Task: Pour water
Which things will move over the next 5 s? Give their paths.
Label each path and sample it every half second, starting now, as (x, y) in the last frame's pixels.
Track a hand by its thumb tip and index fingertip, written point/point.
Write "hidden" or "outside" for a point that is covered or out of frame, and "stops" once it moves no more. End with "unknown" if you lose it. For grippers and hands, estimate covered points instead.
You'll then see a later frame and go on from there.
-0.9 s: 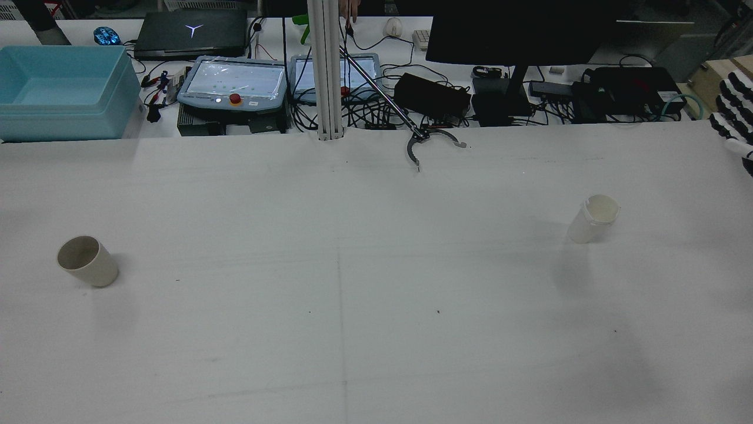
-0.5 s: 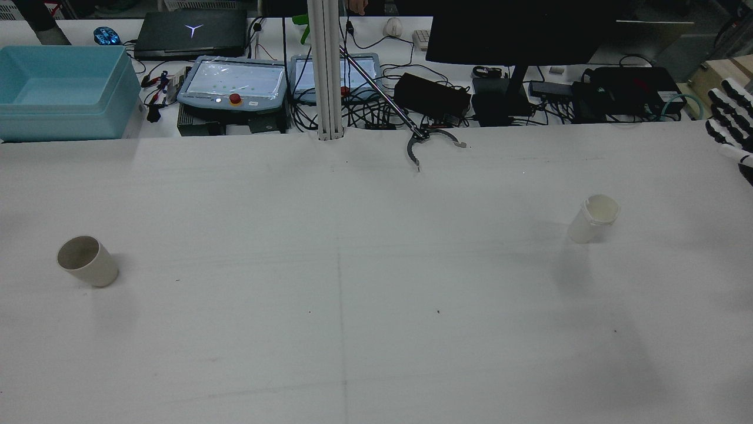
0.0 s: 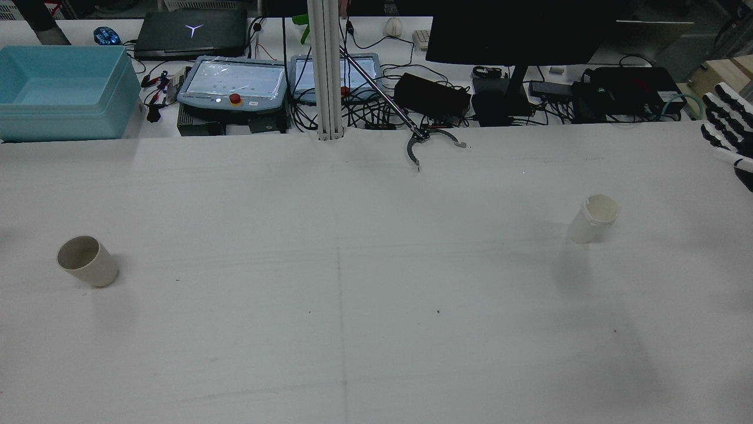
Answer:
grey-white paper cup: (87, 261) (87, 261) (87, 261) (87, 261) (87, 261) (87, 261) (87, 261) (88, 261) (92, 252) (97, 242) (97, 237)
left robot hand: outside outside (2, 307)/(35, 212) (40, 310)/(73, 218) (59, 306)/(90, 216) (78, 303)/(107, 215) (95, 300)/(119, 218) (107, 296)/(112, 239) (118, 278)/(114, 235) (125, 263)/(119, 224) (126, 258)/(119, 219)
right robot hand: (714, 151)/(702, 126) (714, 151)/(701, 127) (711, 154)/(699, 128) (711, 154)/(699, 130) (712, 158)/(700, 133) (714, 162)/(701, 137) (721, 167)/(708, 141) (748, 175)/(734, 142) outside (730, 196)/(720, 175) (691, 214)/(680, 176)

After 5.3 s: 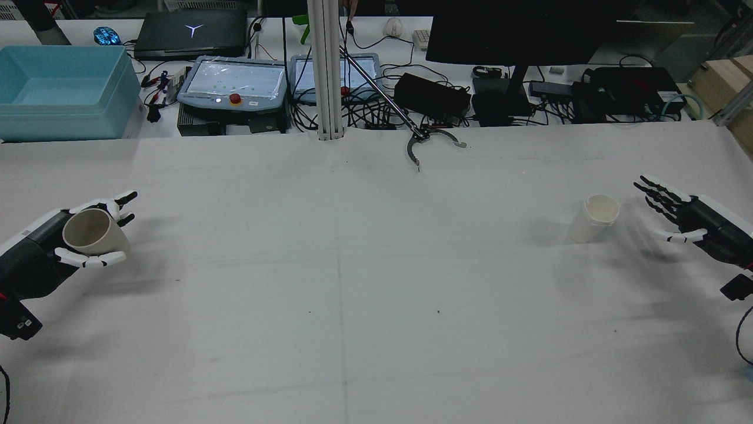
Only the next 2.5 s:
grey-white paper cup: (95, 236) (88, 238) (82, 241) (76, 245) (104, 239) (129, 233)
white paper cup: (594, 219) (594, 219) (592, 218) (588, 210) (590, 162) (592, 120)
left robot hand: (125, 256)/(118, 217) (118, 258)/(110, 220) (112, 261)/(103, 223) (105, 265)/(97, 225) (133, 260)/(125, 220) (158, 256)/(151, 216)
right robot hand: (654, 232)/(641, 177) (621, 237)/(610, 185) (591, 240)/(581, 191) (577, 229)/(563, 192) (575, 182)/(558, 144) (573, 140)/(554, 101)

